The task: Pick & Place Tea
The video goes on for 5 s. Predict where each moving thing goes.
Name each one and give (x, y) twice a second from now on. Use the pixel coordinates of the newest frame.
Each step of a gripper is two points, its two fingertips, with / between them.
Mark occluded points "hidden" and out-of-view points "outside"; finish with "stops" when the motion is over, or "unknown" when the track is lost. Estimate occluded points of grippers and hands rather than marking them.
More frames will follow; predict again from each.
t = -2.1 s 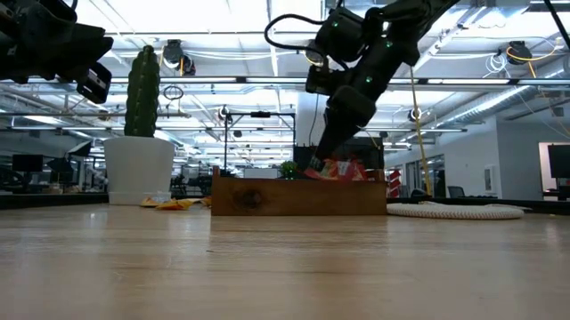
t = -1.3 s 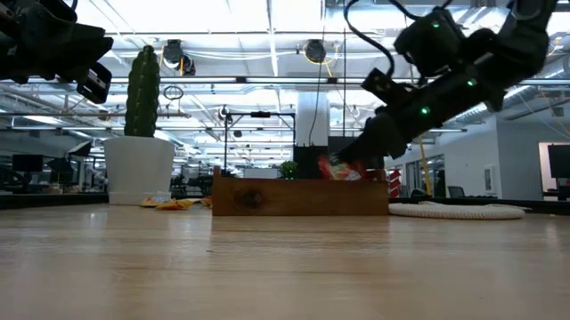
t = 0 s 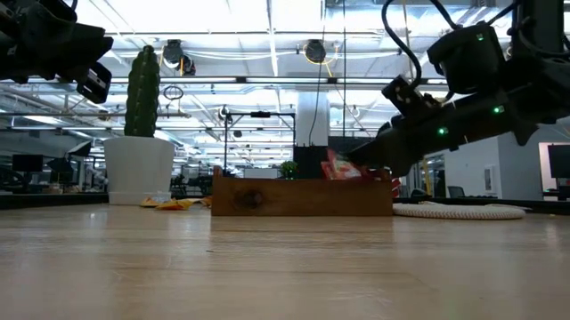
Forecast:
robot's right gripper: (348, 157)/(348, 157) (352, 150)/(352, 150) (347, 137)/(351, 134) (342, 141)/(341, 140) (358, 176)/(358, 176) (352, 160)/(352, 160) (354, 178)/(354, 178) (358, 185)/(358, 185) (356, 173)/(356, 173) (362, 134)/(362, 134) (403, 136)/(403, 136)

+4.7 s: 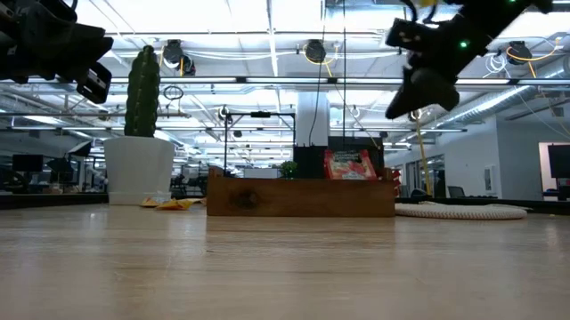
brown tea packet: (506, 207) (506, 207) (506, 207) (506, 207) (506, 207) (506, 207) (506, 207) (506, 207) (505, 207) (504, 205) (434, 151)
robot's right gripper: (386, 117)/(386, 117) (410, 131)/(410, 131) (421, 81)/(424, 76) (402, 55)/(408, 48) (355, 108)/(354, 110) (451, 136)/(453, 134) (494, 179)/(499, 177) (493, 201)/(506, 192) (522, 218)/(533, 210) (529, 214)/(530, 213) (453, 161)/(453, 161)

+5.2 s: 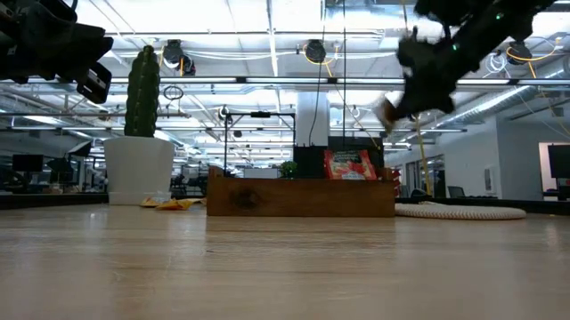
brown tea packet: (387, 116) (353, 39) (352, 43) (350, 42) (355, 40) (362, 33) (370, 24) (379, 15) (380, 12) (379, 15) (369, 25)
robot's left gripper: (112, 39)/(105, 32) (112, 39)/(105, 32) (113, 11)/(105, 3) (118, 11)/(111, 3) (143, 52)/(140, 46) (166, 72)/(166, 60) (294, 23)/outside (360, 30)/outside (368, 11)/outside (371, 17)/outside (363, 6)/(361, 0)
robot's right gripper: (391, 121)/(391, 121) (356, 45)/(356, 45) (357, 52)/(357, 52) (355, 50)/(355, 50) (366, 47)/(366, 47) (371, 42)/(371, 42) (382, 32)/(382, 32) (397, 20)/(397, 20) (395, 22)/(395, 22) (390, 25)/(390, 25) (391, 27)/(391, 27)

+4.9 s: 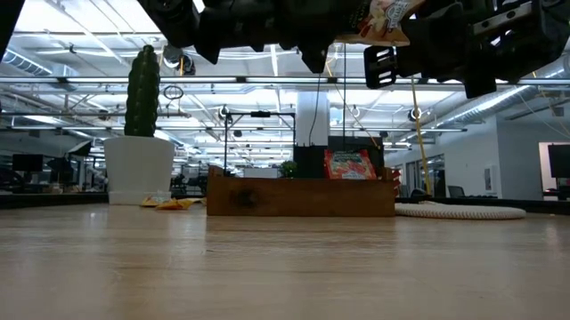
brown tea packet: (378, 17) (347, 48) (328, 86) (310, 125) (294, 162) (296, 177) (295, 179) (293, 181) (296, 189) stops
robot's left gripper: (367, 9)/outside (335, 39)/(334, 38) (286, 106)/(286, 106) (293, 146)/(293, 146) (298, 151)/(298, 151) (302, 169)/(302, 169) (300, 173)/(300, 173) (299, 172)/(300, 173) (297, 164)/(300, 167) (298, 154)/(301, 153) (299, 163)/(299, 163)
robot's right gripper: (391, 27)/(391, 27) (367, 51)/(366, 52) (338, 110)/(338, 111) (346, 107)/(346, 107) (348, 108)/(348, 108) (348, 110)/(348, 110) (349, 111)/(349, 111) (349, 113)/(349, 113) stops

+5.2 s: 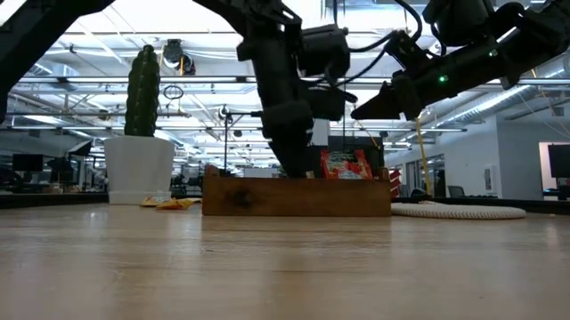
red tea packet: (346, 169) (342, 170) (337, 171) (336, 171) (337, 171) (342, 169) (348, 167) (354, 165) (356, 165) stops
robot's left gripper: (299, 192)/(299, 192) (293, 212)/(293, 212) (290, 206)/(290, 206) (289, 201)/(290, 202) (292, 204)/(292, 204) (293, 207)/(293, 208) (294, 207)/(294, 208) (301, 197)/(300, 205) (307, 186)/(306, 193) (309, 191)/(308, 197) (303, 205)/(302, 206)

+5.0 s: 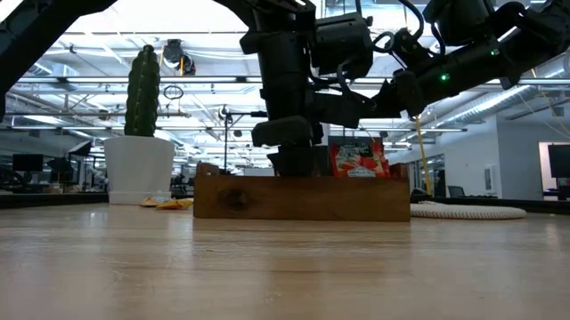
robot's left gripper: (303, 205)/(302, 206) (303, 205)/(303, 206) (304, 196)/(304, 196) (297, 174)/(297, 174) (297, 83)/(297, 83) (255, 19)/(255, 18) (250, 16)/(249, 14) stops
robot's right gripper: (350, 115)/(350, 115) (350, 115)/(350, 115) (350, 115)/(350, 115) (354, 114)/(354, 114) (387, 86)/(387, 86) (398, 125)/(398, 125) (425, 176)/(430, 177) (428, 198)/(439, 194) (474, 187)/(479, 179) (471, 210)/(474, 207) (418, 202)/(418, 202)

